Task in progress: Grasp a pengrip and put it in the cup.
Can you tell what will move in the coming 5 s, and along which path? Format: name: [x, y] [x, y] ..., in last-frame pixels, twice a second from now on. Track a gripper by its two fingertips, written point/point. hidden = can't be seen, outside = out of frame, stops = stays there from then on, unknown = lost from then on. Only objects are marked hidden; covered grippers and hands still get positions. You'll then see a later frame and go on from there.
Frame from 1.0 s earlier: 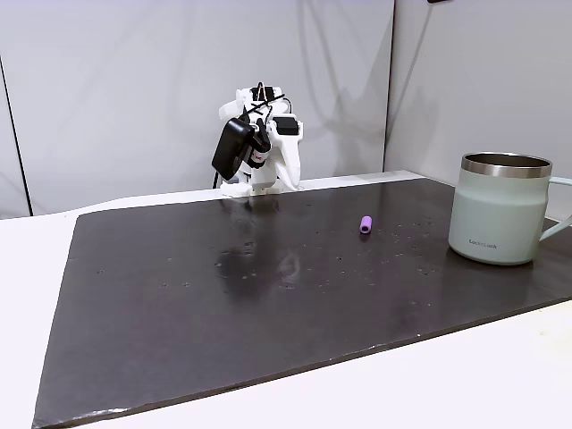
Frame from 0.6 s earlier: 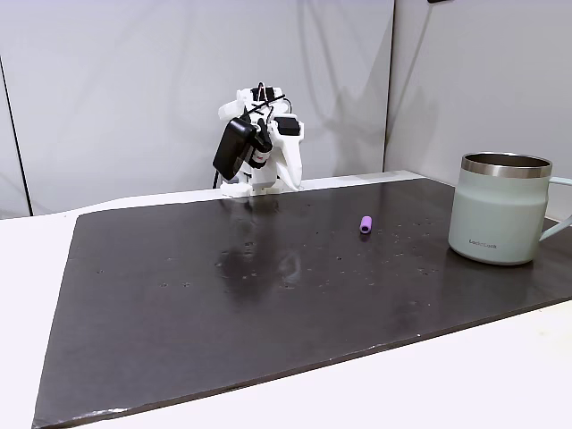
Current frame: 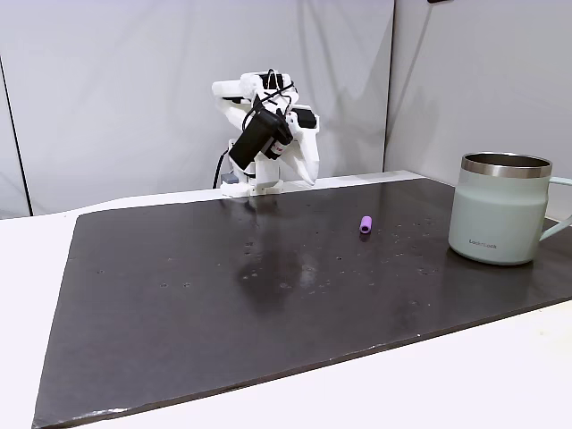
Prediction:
purple pen grip: [366, 224] [366, 224] [366, 224] [366, 224] [367, 214] [370, 198] [385, 170] [450, 99] [474, 111] [499, 124] hidden
white robot gripper: [312, 185]/[315, 182] [331, 200]/[334, 198] [352, 210]/[357, 207] [352, 216]/[377, 212] [355, 211]/[383, 207] [362, 199]/[380, 195] [380, 174]/[391, 170] [444, 102]/[454, 96] [469, 114]/[479, 108] [494, 127]/[504, 120] [501, 131]/[529, 104]

